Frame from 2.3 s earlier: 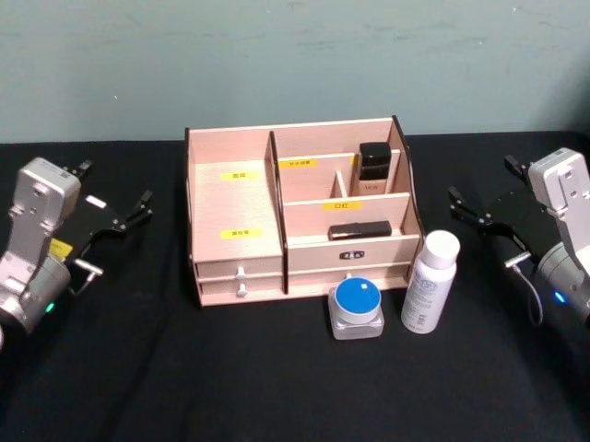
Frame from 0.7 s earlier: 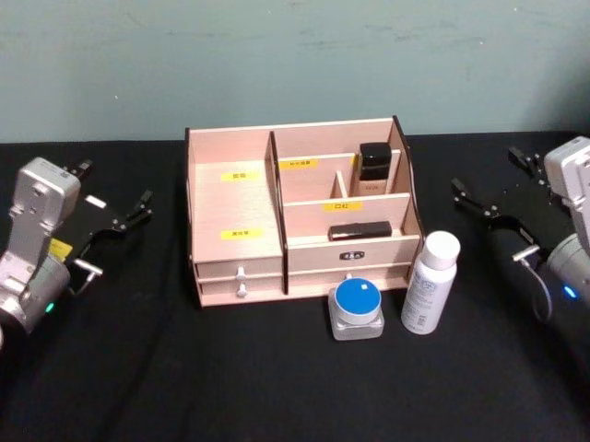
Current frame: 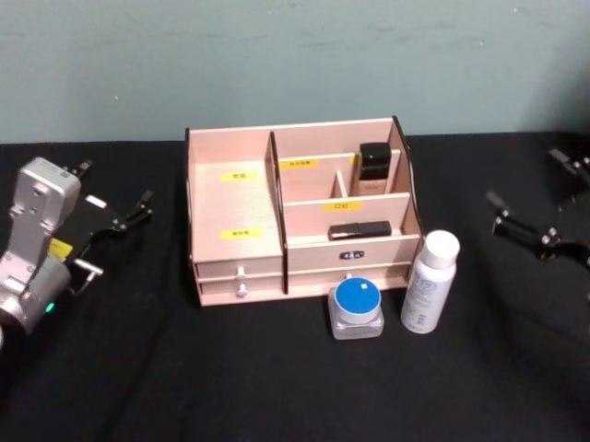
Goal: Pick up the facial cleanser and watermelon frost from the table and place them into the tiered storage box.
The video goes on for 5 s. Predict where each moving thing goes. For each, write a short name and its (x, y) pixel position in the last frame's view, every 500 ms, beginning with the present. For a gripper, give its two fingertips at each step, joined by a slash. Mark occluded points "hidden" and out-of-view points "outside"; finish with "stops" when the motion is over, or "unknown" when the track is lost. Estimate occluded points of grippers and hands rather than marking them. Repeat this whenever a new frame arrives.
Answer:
white bottle: (430, 283) (430, 283) (430, 283) (430, 283) (430, 283) (430, 283) (430, 283) (430, 283) (431, 280) (433, 269) (416, 261)
robot's right gripper: (491, 205)/(551, 164) (461, 288)/(514, 243) (450, 310)/(498, 269) (425, 296)/(473, 257) (412, 287)/(459, 248) (408, 284)/(455, 247) (413, 280)/(450, 250) (417, 275)/(445, 253) (419, 273)/(447, 251) (426, 260)/(455, 235) (414, 256)/(444, 226)

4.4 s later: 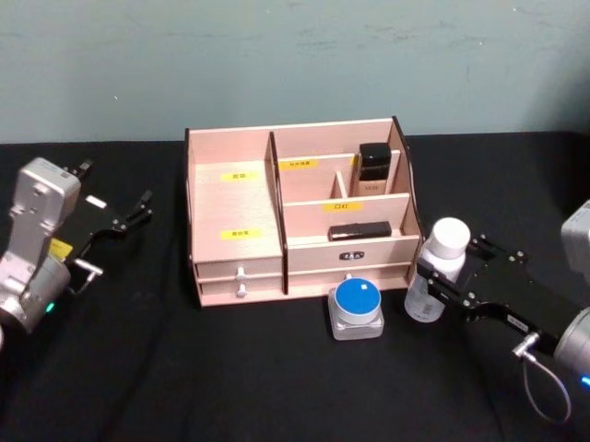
white bottle: (437, 271) (419, 262) (402, 254) (376, 218) (353, 171) (336, 146) (324, 138) (320, 148) (319, 166) (318, 176) (315, 178)
robot's right gripper: (425, 263)/(453, 239) (419, 256)/(449, 227) (391, 252)/(420, 220) (360, 212)/(390, 182) (338, 162)/(367, 135) (321, 137)/(351, 113) (310, 128)/(338, 105) (307, 135)/(335, 114) (307, 158)/(333, 137) (305, 173)/(331, 152) (301, 175)/(341, 143)

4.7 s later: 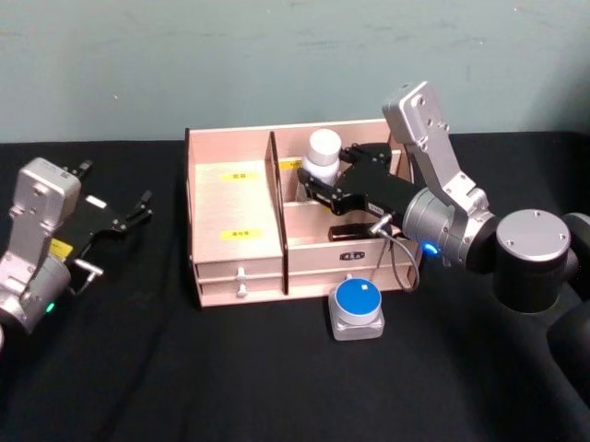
robot's right gripper: (305, 174)/(332, 151) (301, 167)/(346, 131) (337, 201)/(384, 160) (363, 288)/(411, 244) (352, 333)/(399, 291) (351, 329)/(399, 289) (341, 322)/(388, 285) (339, 318)/(387, 281) (333, 316)/(380, 280) (333, 316)/(379, 281) (338, 311)/(373, 284)

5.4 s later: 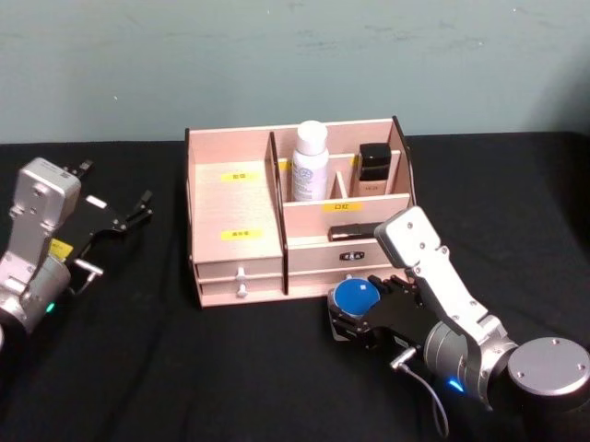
clear jar with blue lid: (355, 311) (351, 304) (326, 294) (277, 274) (254, 224) (252, 217) (249, 211) stops
robot's right gripper: (338, 311)/(373, 284) (339, 306)/(374, 280) (309, 295)/(345, 263) (259, 275)/(295, 242) (236, 225)/(273, 198) (234, 209)/(271, 184) (231, 208)/(267, 183) (225, 213)/(275, 179) (235, 178)/(291, 140) (336, 141)/(398, 107) (423, 149)/(485, 127)

